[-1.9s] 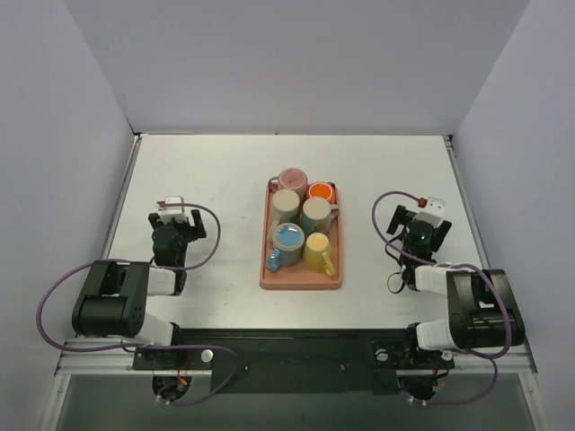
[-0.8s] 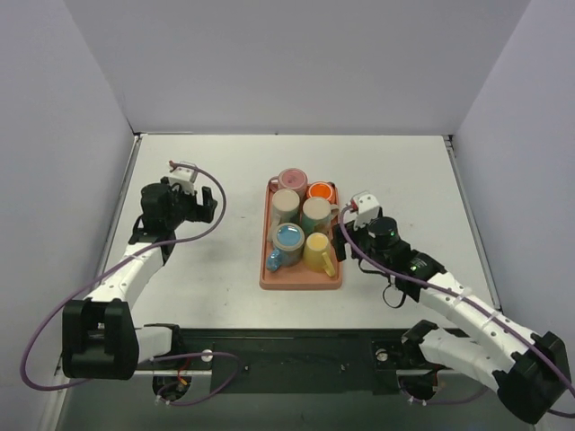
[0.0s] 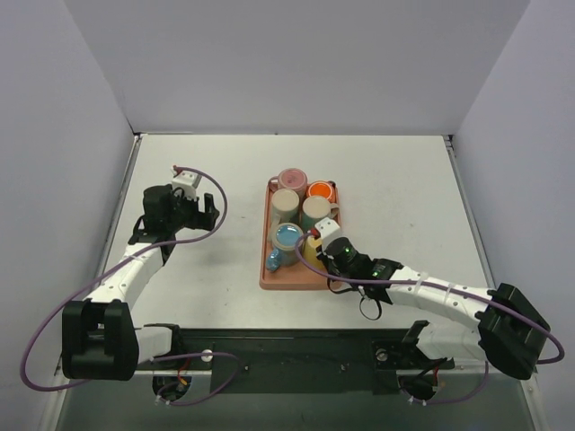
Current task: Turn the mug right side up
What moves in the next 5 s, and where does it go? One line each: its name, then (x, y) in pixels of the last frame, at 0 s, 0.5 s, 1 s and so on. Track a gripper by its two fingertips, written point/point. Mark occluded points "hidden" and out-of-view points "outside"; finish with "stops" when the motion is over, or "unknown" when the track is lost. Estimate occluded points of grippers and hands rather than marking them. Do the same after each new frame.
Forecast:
yellow mug: (316, 251) (333, 235) (323, 204) (294, 181) (273, 176) (275, 161) (276, 164) (284, 153) (296, 142) (306, 151) (373, 205)
robot's left gripper: (193, 206)/(219, 213) (197, 196)/(221, 207) (213, 186)/(233, 201) (228, 158)/(246, 191) (236, 165)/(248, 197) (231, 162)/(240, 191) (187, 148)/(202, 183) (205, 140)/(216, 175) (237, 145)/(249, 179) (247, 147)/(261, 179) (203, 173)/(234, 187)
robot's right gripper: (327, 261)/(328, 261) (339, 251)/(341, 251) (331, 222)/(332, 222) (294, 194)/(295, 195) (265, 190)/(266, 191) (276, 173)/(277, 174) (283, 178)/(284, 179) (294, 162)/(294, 163) (300, 149)/(301, 151) (303, 154)/(303, 156) (377, 218)/(379, 219)

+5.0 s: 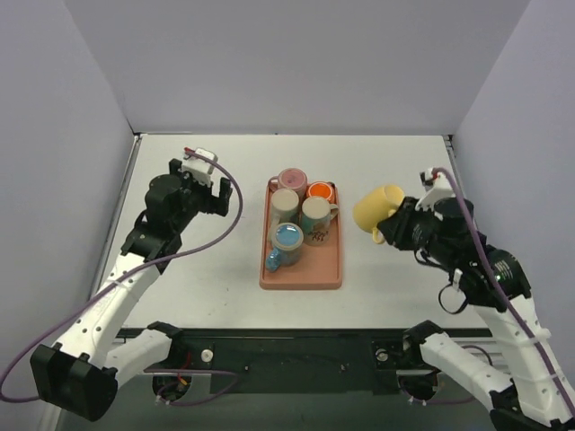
yellow mug: (378, 209) (327, 254) (316, 252) (316, 252) (316, 252) (316, 252) (316, 252) (316, 252) (325, 229) (311, 177) (289, 178)
robot's left gripper: (200, 177)/(232, 189) (174, 230)/(205, 226) (166, 241)/(196, 234) (168, 238)/(198, 231) (169, 234)/(198, 227) (170, 230)/(200, 224) (187, 220)/(217, 224) (194, 221)/(223, 229) (215, 202)/(236, 225) (254, 173)/(263, 196) (269, 168)/(274, 177)
robot's right gripper: (377, 224)/(379, 224) (337, 264)/(338, 263) (324, 263)/(325, 262) (324, 263)/(338, 254) (368, 240)/(392, 236) (361, 252)/(387, 247) (328, 280)/(352, 265) (324, 263)/(327, 262) (339, 239)/(340, 239) (321, 187)/(322, 189) (296, 187)/(297, 188)

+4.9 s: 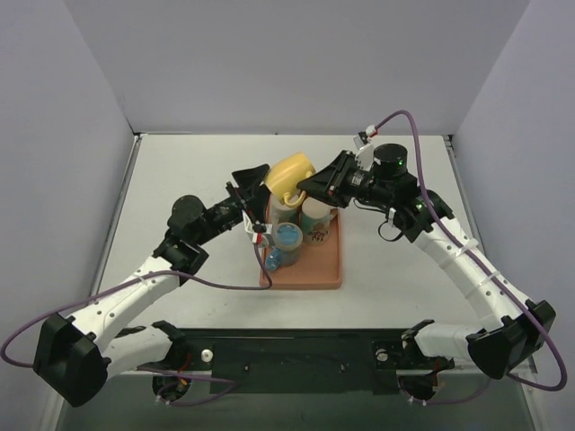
yellow mug: (290, 177) (285, 186) (240, 177) (212, 197) (209, 200) stops
robot's left gripper: (268, 166)/(274, 181) (267, 173)/(268, 175) (243, 175)/(244, 178) (197, 206)/(199, 207) (194, 206)/(197, 206) (190, 199)/(206, 200) (176, 166)/(197, 168) (161, 180)/(182, 177) (161, 168)/(182, 165) (165, 173)/(186, 171) (169, 174)/(190, 173)
robot's right gripper: (299, 186)/(300, 187) (300, 185)/(303, 189) (313, 174)/(318, 178) (337, 186)/(352, 190) (338, 214)/(355, 212) (318, 229)/(340, 221) (280, 239)/(310, 226) (259, 241)/(293, 240) (253, 255)/(276, 259) (257, 252)/(277, 257) (279, 257)/(282, 258)

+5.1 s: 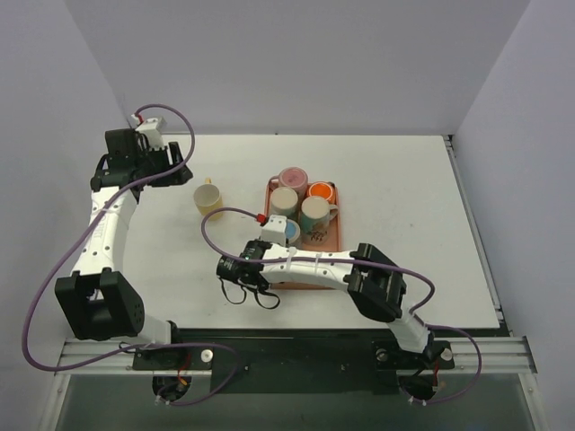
blue butterfly mug: (286, 242) (303, 240) (323, 204) (314, 191) (312, 181) (310, 176) (299, 182) (261, 207) (208, 230) (182, 231) (164, 225)
robot's left gripper: (172, 175)/(192, 174) (209, 180)/(222, 191) (251, 166)/(259, 201) (278, 176)/(284, 196) (281, 179)/(285, 200) (291, 170)/(291, 171) (290, 183)/(290, 183) (238, 186)/(239, 186) (190, 223)/(190, 223) (166, 227)/(167, 227) (149, 216)/(150, 217)
robot's right gripper: (279, 258)/(282, 258) (296, 252)/(300, 252) (329, 211)/(332, 213) (321, 202)/(324, 204) (318, 192)/(321, 194) (313, 182)/(315, 185) (310, 183)/(323, 199) (328, 175)/(353, 191) (341, 179)/(369, 190) (354, 180)/(384, 190) (353, 185)/(385, 193)

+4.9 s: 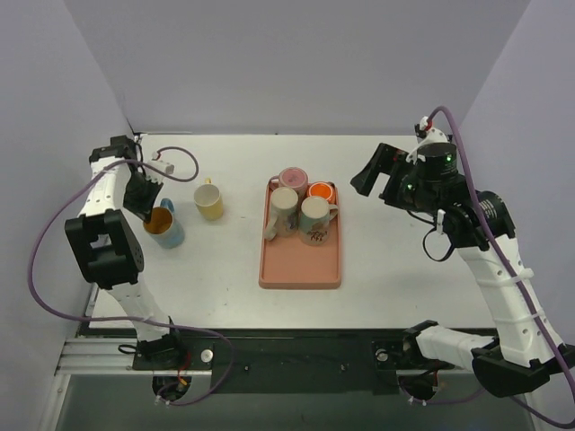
green and cream patterned mug: (316, 220) (316, 220) (316, 220) (315, 221) (312, 225) (308, 230) (305, 231) (305, 225) (308, 211) (310, 175) (302, 171)
robot's left gripper: (149, 222)/(149, 222) (146, 209)/(157, 212) (133, 172)/(153, 177) (145, 160)/(168, 170) (148, 159)/(171, 170) (154, 160)/(176, 171) (154, 159)/(176, 171) (194, 165)/(210, 185) (258, 204)/(259, 232) (277, 187)/(282, 208) (271, 174)/(278, 188)
robot's right gripper: (353, 181)/(384, 191) (348, 227)/(377, 218) (341, 230)/(351, 210) (337, 222)/(340, 201) (327, 224)/(328, 211) (330, 234)/(330, 215) (320, 232)/(319, 225) (323, 232)/(323, 230) (321, 222)/(322, 221) (318, 191)/(320, 191) (310, 185)/(312, 185)

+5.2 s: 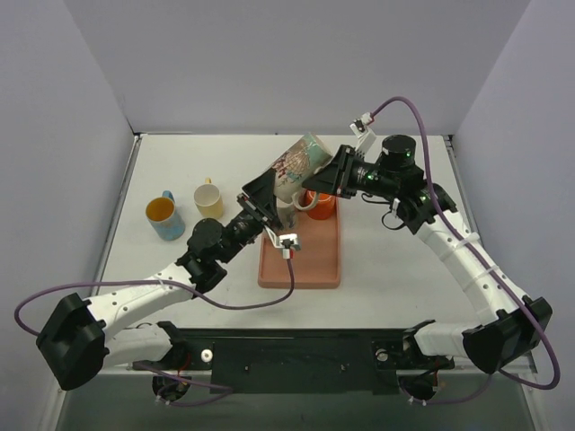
green and cream patterned mug: (298, 171) (292, 182) (219, 212) (214, 243) stops
cream mug: (281, 211) (281, 211) (281, 211) (281, 211) (281, 211) (281, 211) (281, 211) (281, 211) (284, 212) (291, 205) (302, 190)
robot's left gripper: (274, 171)/(277, 176) (271, 176)/(271, 178) (202, 197)/(203, 200) (198, 236)/(199, 238) (193, 221)/(202, 230) (178, 188)/(193, 199) (163, 181)/(183, 186) (154, 177)/(174, 181) (156, 177)/(175, 180) (167, 177)/(185, 184) (212, 153)/(222, 175)
robot's right gripper: (303, 185)/(305, 186) (299, 185)/(315, 188) (321, 176)/(342, 177) (324, 184)/(347, 183) (330, 182)/(357, 181) (314, 191)/(345, 187) (271, 218)/(303, 213) (270, 219)/(291, 217) (277, 223)/(292, 223) (296, 234)/(298, 234) (311, 195)/(313, 196)

